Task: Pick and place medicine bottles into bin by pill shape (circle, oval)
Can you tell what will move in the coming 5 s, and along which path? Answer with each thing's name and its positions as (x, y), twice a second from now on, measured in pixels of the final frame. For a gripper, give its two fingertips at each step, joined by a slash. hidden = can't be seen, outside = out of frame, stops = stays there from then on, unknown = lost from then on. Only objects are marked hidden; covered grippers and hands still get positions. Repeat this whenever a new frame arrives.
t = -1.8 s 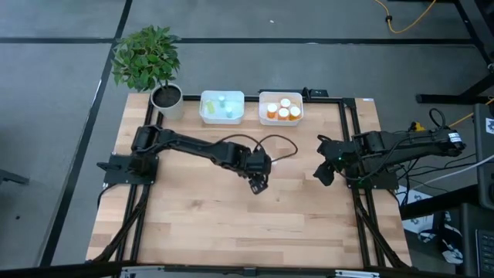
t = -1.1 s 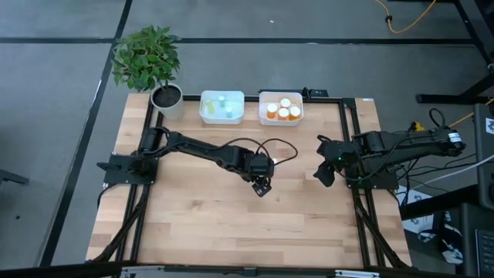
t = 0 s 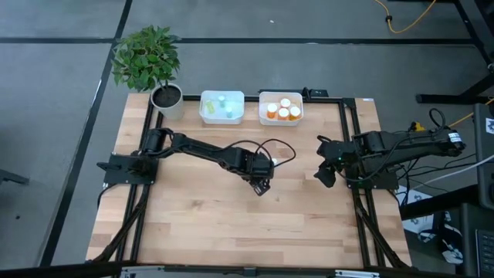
robot's left gripper: (255, 174)/(258, 178) (251, 136)/(255, 139) (236, 97)/(240, 100) (232, 95)/(236, 98) (233, 99)/(236, 102) (232, 101)/(236, 103) (233, 101)/(236, 104) (232, 100)/(237, 104) (232, 101)/(237, 105) (234, 101)/(238, 106) (235, 98)/(240, 102)

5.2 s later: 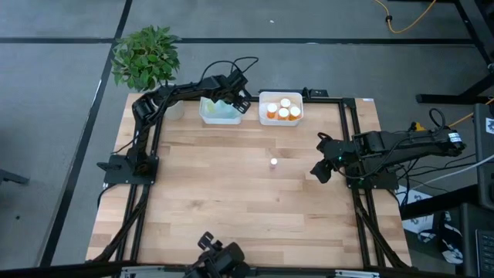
robot's left gripper: (235, 98)/(240, 102) (246, 101)/(251, 105) (264, 139)/(266, 147) (272, 153)/(275, 164) (273, 158)/(275, 168) (274, 158)/(276, 166) (274, 157)/(275, 161) (257, 119)/(259, 123) (223, 102)/(226, 105) (218, 104)/(221, 106) (218, 102)/(221, 104)

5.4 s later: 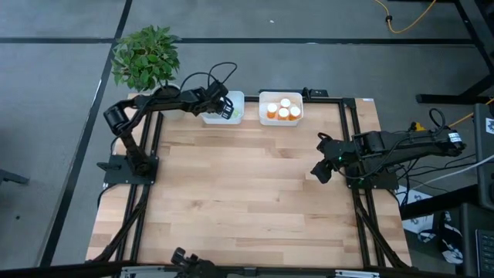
robot's left gripper: (218, 103)/(221, 105) (219, 108)/(223, 110) (219, 109)/(222, 110) (220, 108)/(226, 110) (230, 105)/(235, 108) (229, 135)/(234, 139) (200, 128)/(204, 135) (198, 135)/(200, 142) (197, 143)/(198, 150) stops
robot's right gripper: (311, 173)/(318, 166) (311, 171)/(317, 164) (311, 171)/(317, 164) (311, 171)/(317, 164) (311, 171)/(317, 164) (311, 171)/(317, 164) (307, 170)/(313, 163) (297, 168)/(299, 158) (297, 169)/(299, 159) (297, 171)/(296, 158) (314, 179)/(309, 165)

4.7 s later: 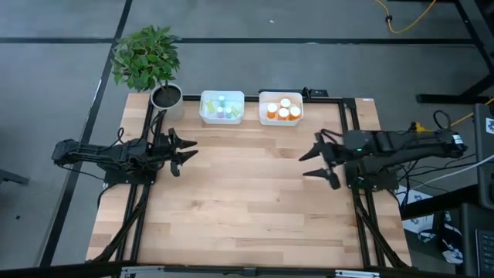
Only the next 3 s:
robot's right gripper: (302, 174)/(298, 161) (320, 182)/(314, 169) (322, 188)/(315, 175) stops

